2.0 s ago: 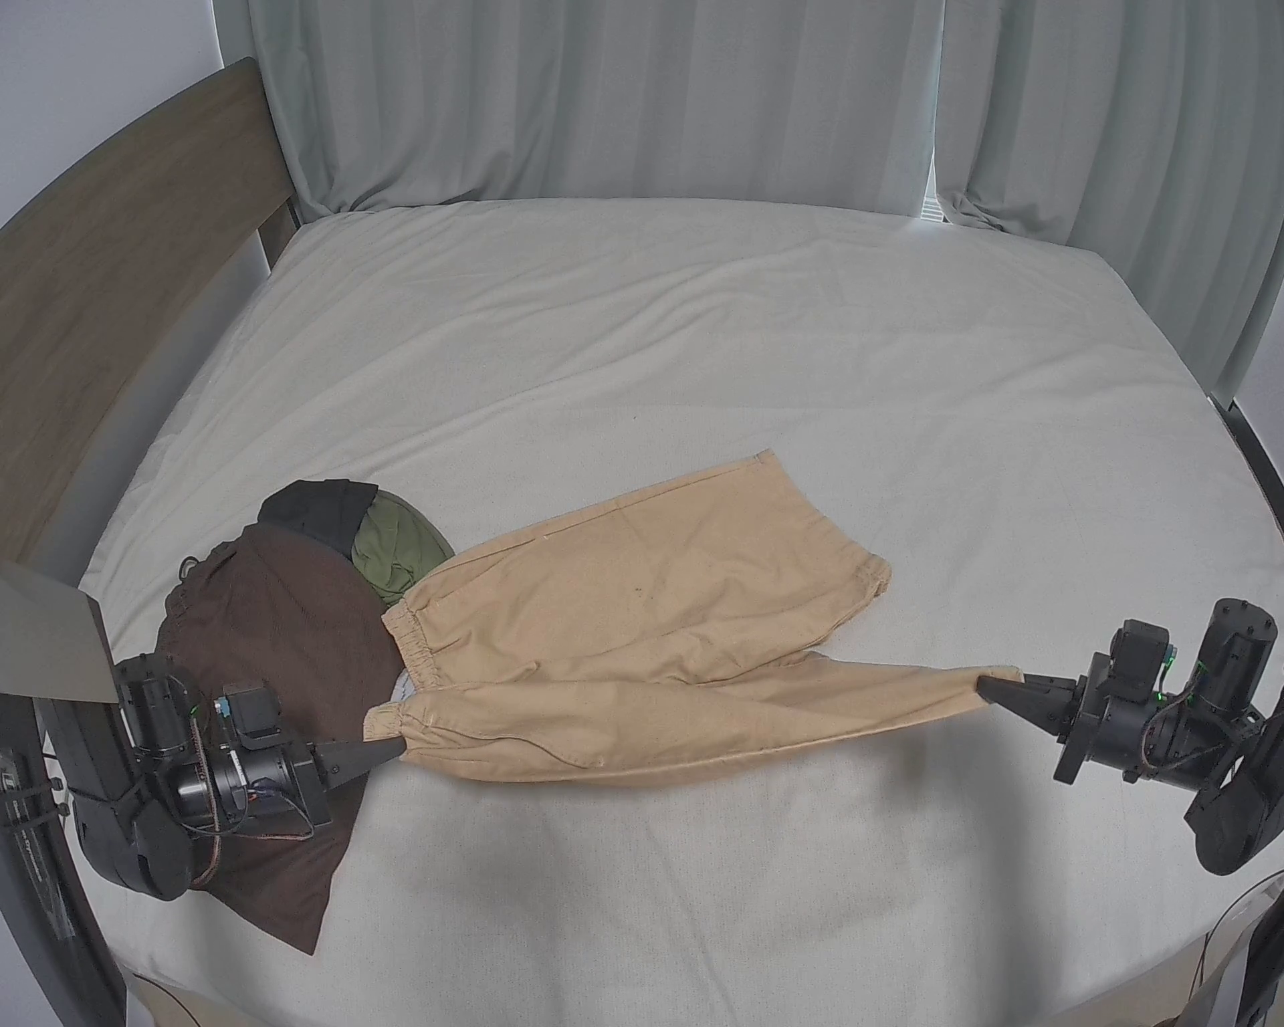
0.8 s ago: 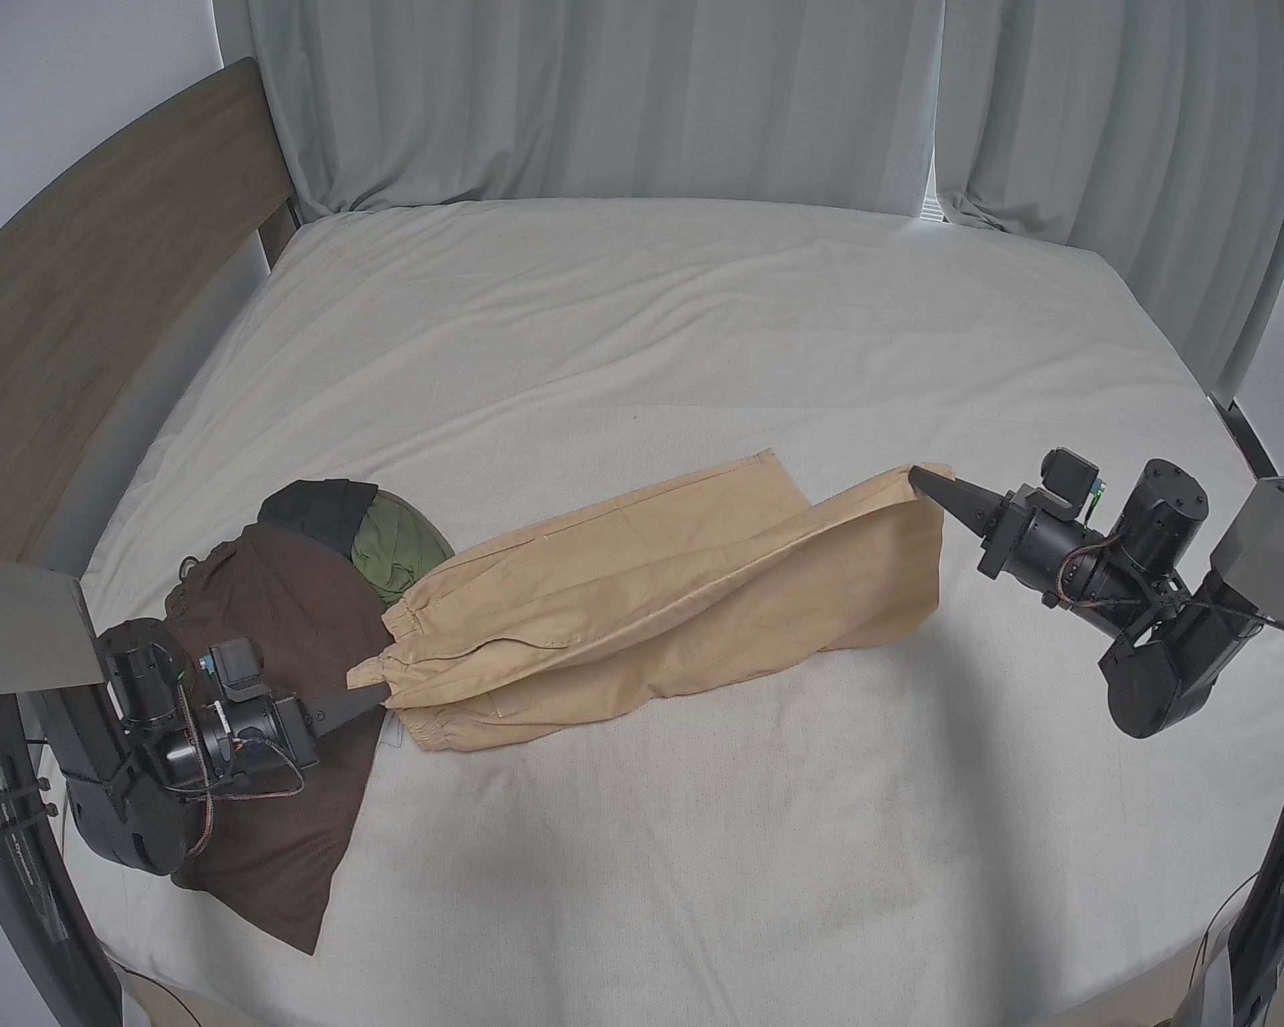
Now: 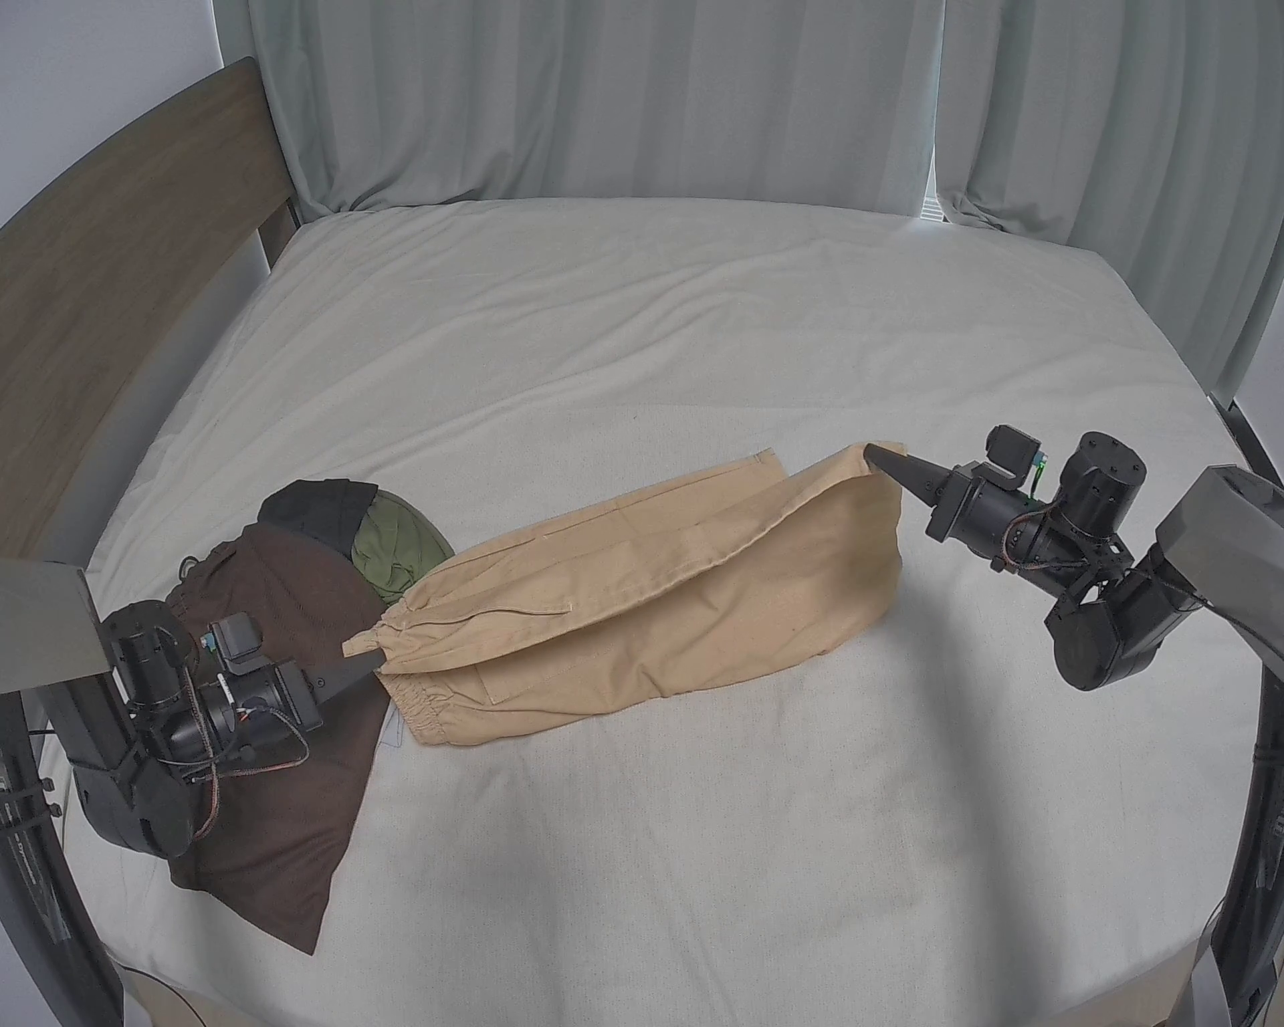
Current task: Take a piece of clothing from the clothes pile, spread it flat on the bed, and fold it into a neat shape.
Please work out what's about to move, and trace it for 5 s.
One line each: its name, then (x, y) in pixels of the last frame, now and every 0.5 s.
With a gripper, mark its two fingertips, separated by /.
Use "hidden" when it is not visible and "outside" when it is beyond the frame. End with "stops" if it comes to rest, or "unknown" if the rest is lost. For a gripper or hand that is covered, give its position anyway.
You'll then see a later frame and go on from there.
robot's left gripper: (379, 658)/(382, 658) (385, 652)/(387, 651) (391, 644)/(394, 643) (398, 651)/(401, 650) (362, 635)/(399, 612) (354, 624)/(391, 598) (359, 607)/(403, 594) (367, 592)/(425, 610) (366, 580)/(428, 611) (362, 571)/(426, 605) (362, 565)/(426, 602)
robot's right gripper: (871, 448)/(873, 447) (854, 440)/(857, 440) (838, 449)/(841, 449) (830, 468)/(832, 467) (809, 463)/(846, 460) (815, 495)/(854, 495) (827, 566)/(866, 556) (833, 616)/(877, 612) (824, 635)/(869, 631) (817, 651)/(862, 645) (803, 658)/(849, 651)

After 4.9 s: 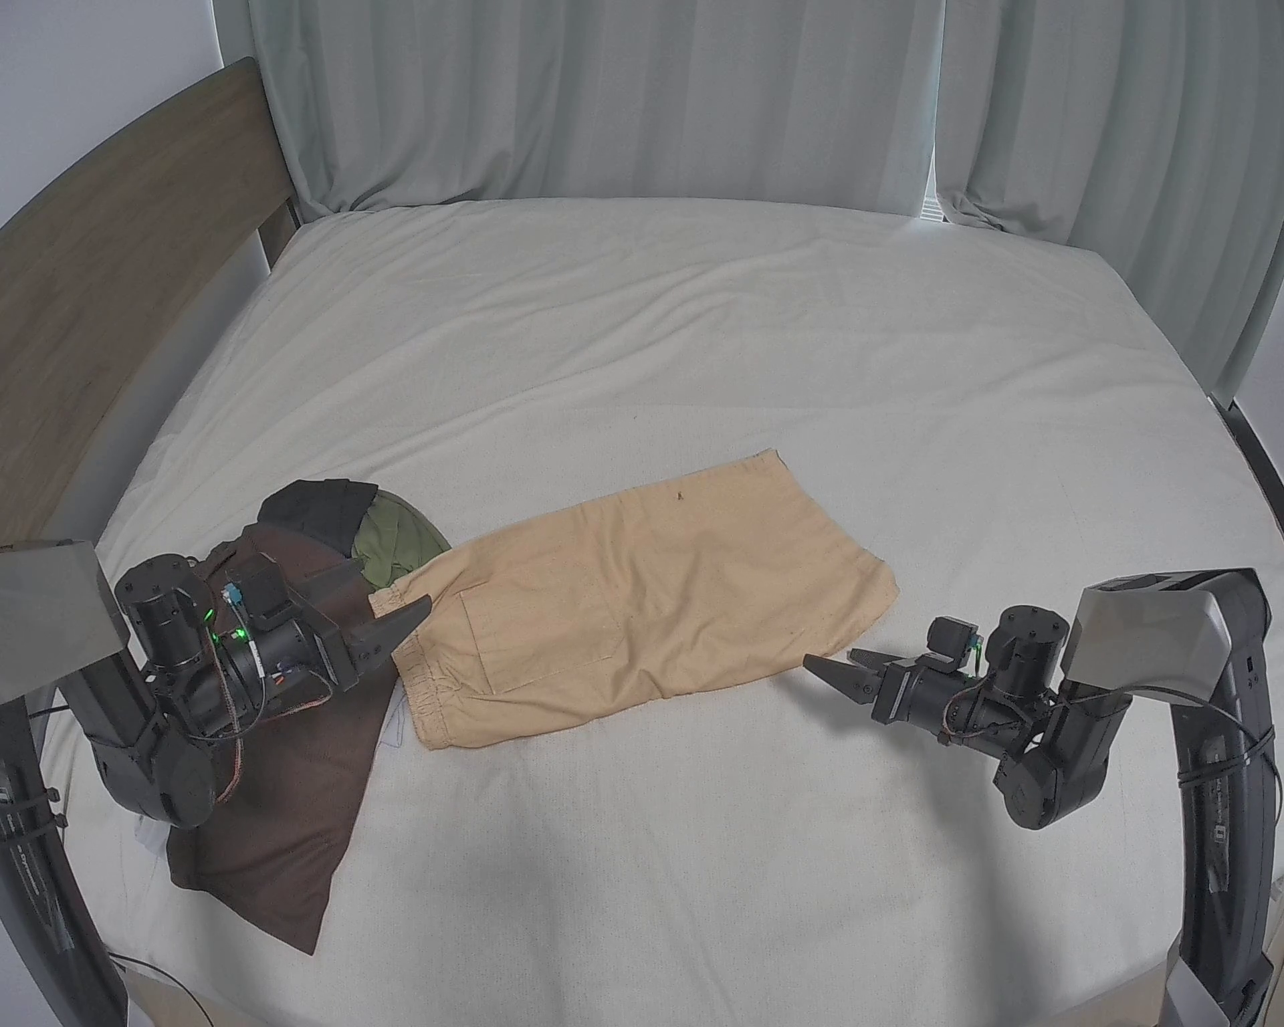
tan shorts: (638, 602) (638, 602) (638, 602) (638, 603) (652, 622) (674, 652) (698, 684) (710, 703) stops
robot's left gripper: (363, 567)/(427, 604) (363, 565)/(427, 602) (362, 565)/(426, 602) (363, 566)/(427, 603) (363, 572)/(426, 608) (367, 580)/(430, 616) (368, 585)/(430, 620) (375, 588)/(435, 618) (381, 596)/(440, 628) (381, 603)/(440, 636) (383, 612)/(440, 645)
robot's right gripper: (808, 656)/(854, 650) (770, 656)/(820, 652) (739, 637)/(789, 641) (763, 648)/(768, 649) (774, 669)/(778, 669) (804, 702)/(807, 702) (840, 751)/(844, 750) (847, 776)/(853, 775) (808, 867)/(875, 845) (785, 872)/(849, 835) (814, 751)/(863, 716)

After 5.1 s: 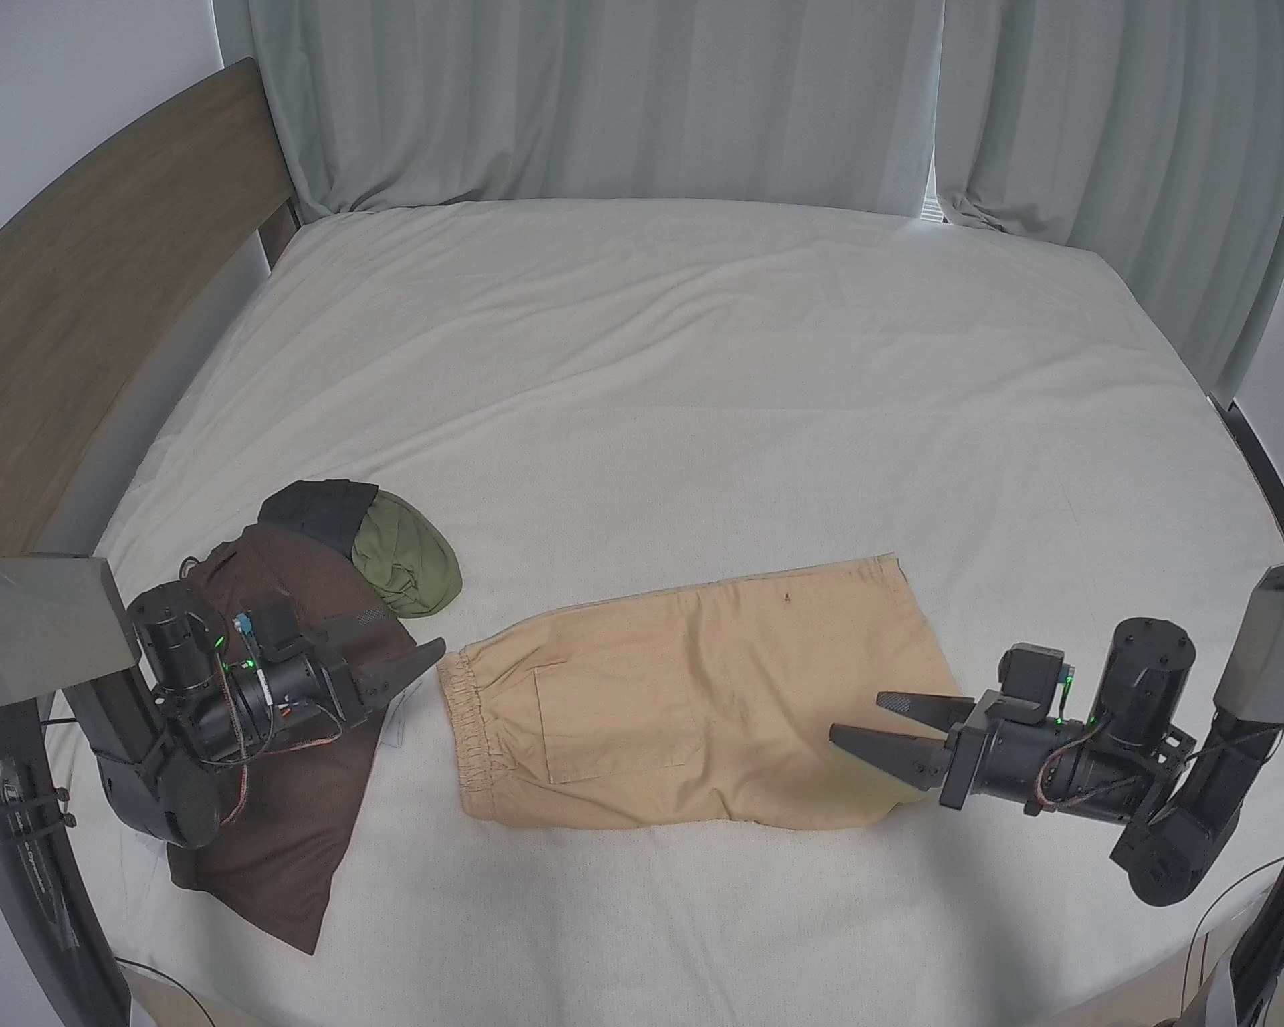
tan shorts: (710, 704) (710, 704) (710, 704) (710, 704) (710, 704) (710, 704) (710, 704) (705, 707) (688, 716) (665, 723) (633, 731)
robot's left gripper: (383, 613)/(440, 647) (385, 621)/(440, 650) (398, 657)/(448, 666) (416, 702)/(463, 689) (431, 730)/(486, 720) (466, 746)/(524, 739) (499, 731)/(557, 717) (511, 739)/(519, 737) (499, 743)/(506, 741) (473, 730)/(480, 728) (429, 729)/(434, 726)
robot's right gripper: (833, 729)/(880, 696) (855, 703)/(900, 672) (851, 710)/(897, 680) (850, 714)/(896, 683) (853, 712)/(899, 682) (850, 714)/(898, 679) (853, 711)/(900, 675) (853, 712)/(900, 676) (852, 715)/(899, 679) (852, 727)/(899, 690) (845, 735)/(893, 696)

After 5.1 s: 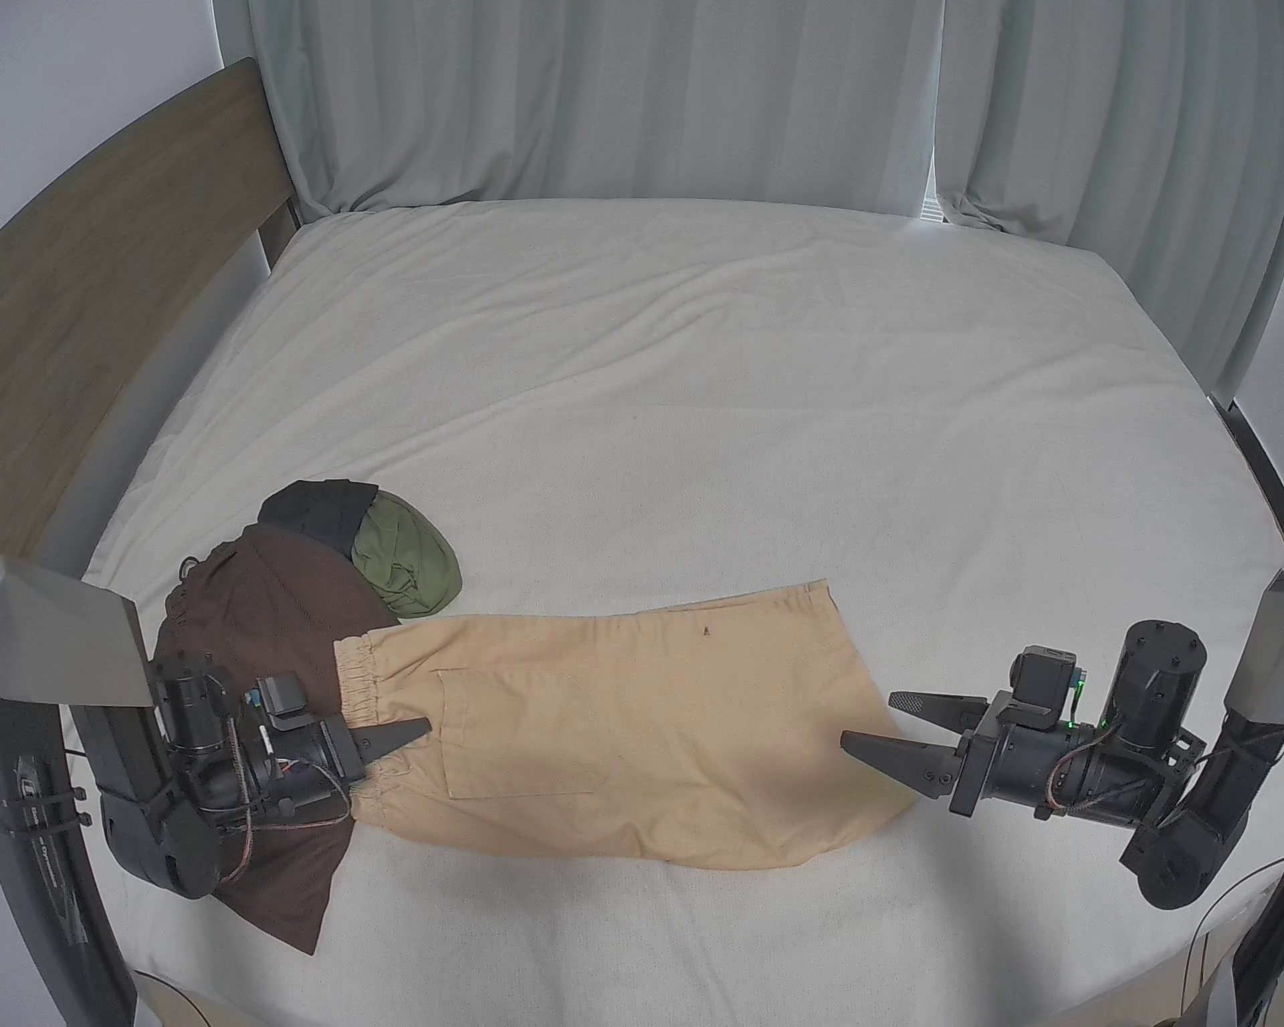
tan shorts: (626, 732) (596, 740) (610, 738) (634, 734) (664, 727) (686, 728) (703, 731) (710, 735) (713, 739) stops
robot's left gripper: (422, 729)/(426, 726) (379, 724)/(383, 721) (431, 708)/(435, 707) (498, 685)/(503, 683) (555, 659)/(561, 657) (612, 644)/(618, 641) (662, 672)/(669, 670) (715, 684)/(722, 680) (729, 706)/(736, 703) (711, 710)/(763, 689) (674, 704)/(732, 694)
robot's right gripper: (845, 735)/(893, 696) (839, 741)/(887, 700) (837, 743)/(885, 700) (837, 743)/(885, 700) (838, 741)/(886, 698) (843, 728)/(891, 688) (860, 697)/(908, 663) (875, 674)/(922, 645) stops

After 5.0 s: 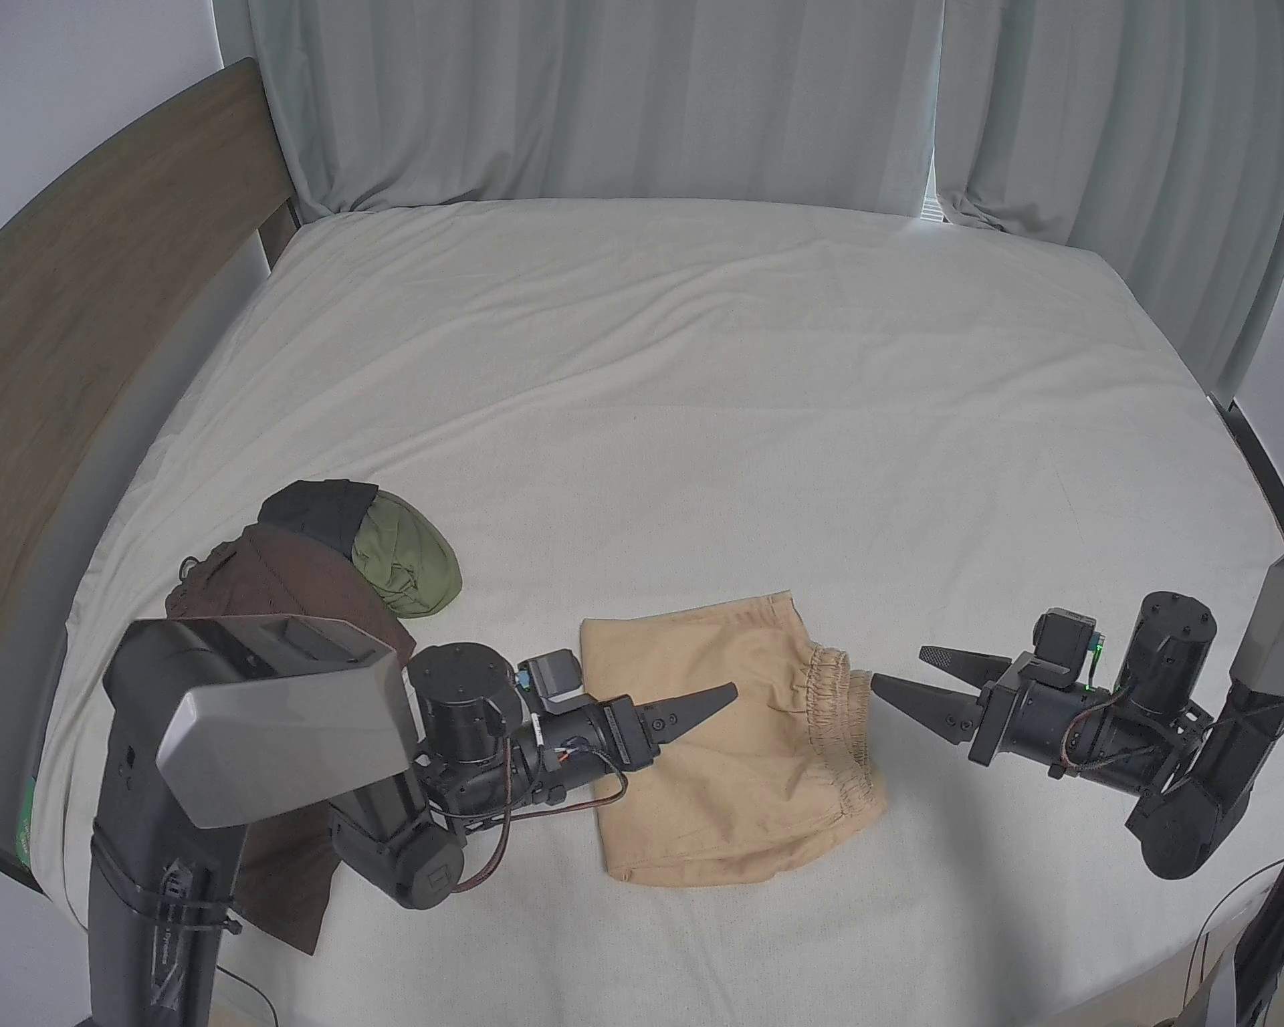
robot's left gripper: (674, 704)/(732, 694) (550, 665)/(617, 681) (399, 641)/(459, 661) (358, 645)/(419, 721) (352, 658)/(410, 738) stops
robot's right gripper: (876, 678)/(924, 649) (869, 690)/(917, 659) (864, 706)/(912, 673) (857, 730)/(906, 700) (850, 777)/(902, 755) (841, 790)/(893, 774) (822, 794)/(873, 783) (789, 789)/(841, 777) (812, 786)/(820, 784) (812, 784)/(822, 782) (802, 760)/(813, 756)

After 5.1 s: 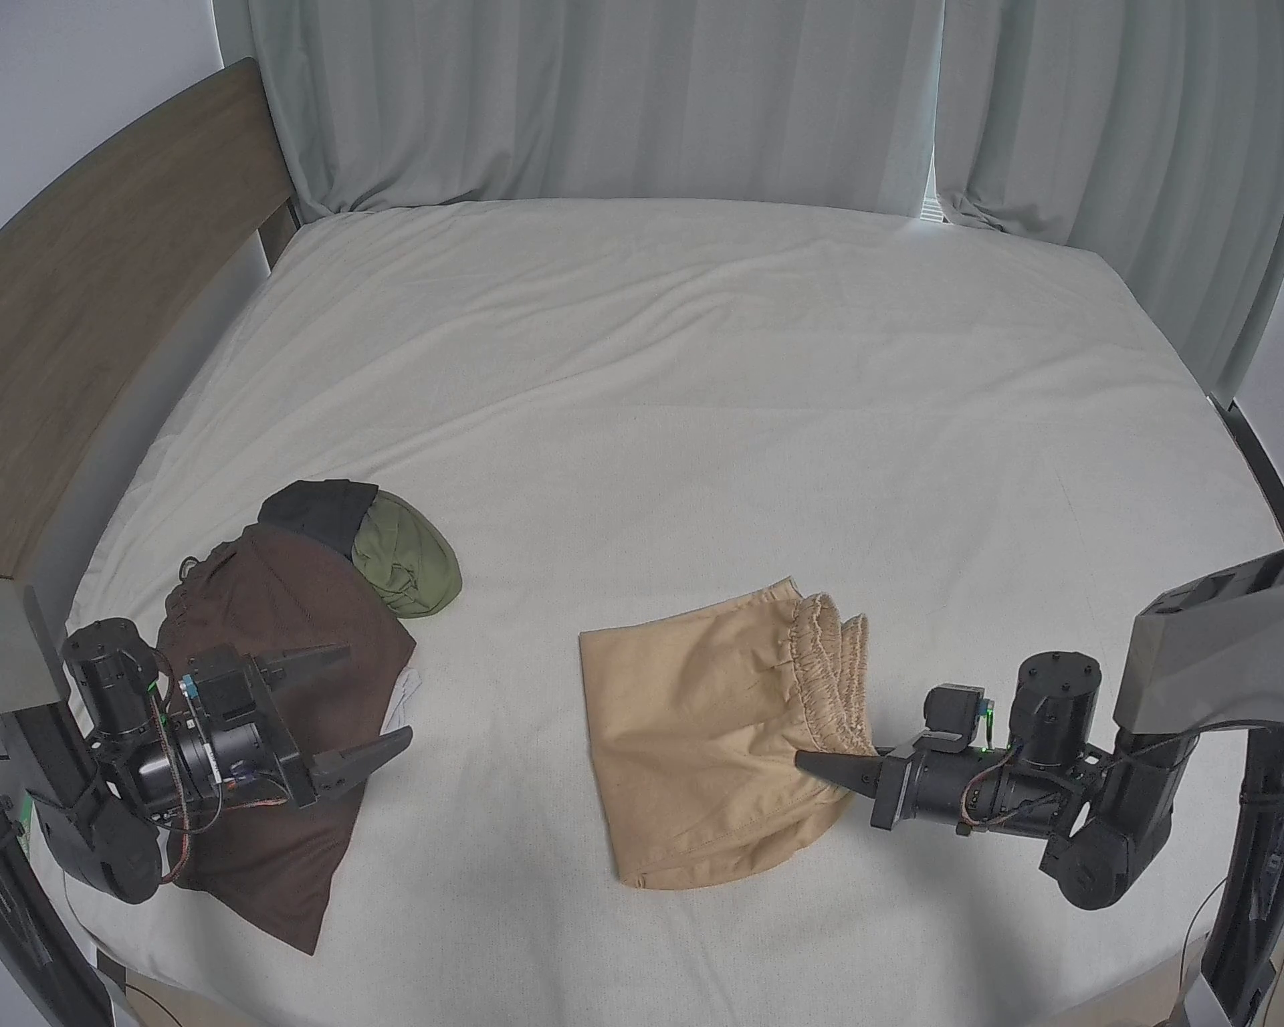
tan shorts: (724, 734) (726, 726) (718, 684) (707, 634) (692, 589) (677, 548) (676, 516) (679, 511) (683, 506) (684, 473) (690, 447)
robot's left gripper: (350, 653)/(407, 734) (355, 660)/(412, 742) (357, 661)/(414, 744) (358, 664)/(415, 747) (358, 668)/(415, 751) (360, 676)/(416, 759) (362, 679)/(418, 763) (362, 680)/(418, 764) (367, 687)/(422, 771) (368, 696)/(423, 779) (368, 703)/(423, 786)
robot's right gripper: (800, 753)/(811, 748) (788, 728)/(799, 721) (782, 692)/(792, 685) (766, 605)/(775, 601) (748, 531)/(757, 530) (729, 490)/(737, 491) (731, 466)/(738, 470) (733, 495)/(741, 498) (733, 459)/(740, 462) (728, 421)/(734, 424) (731, 389)/(737, 394)

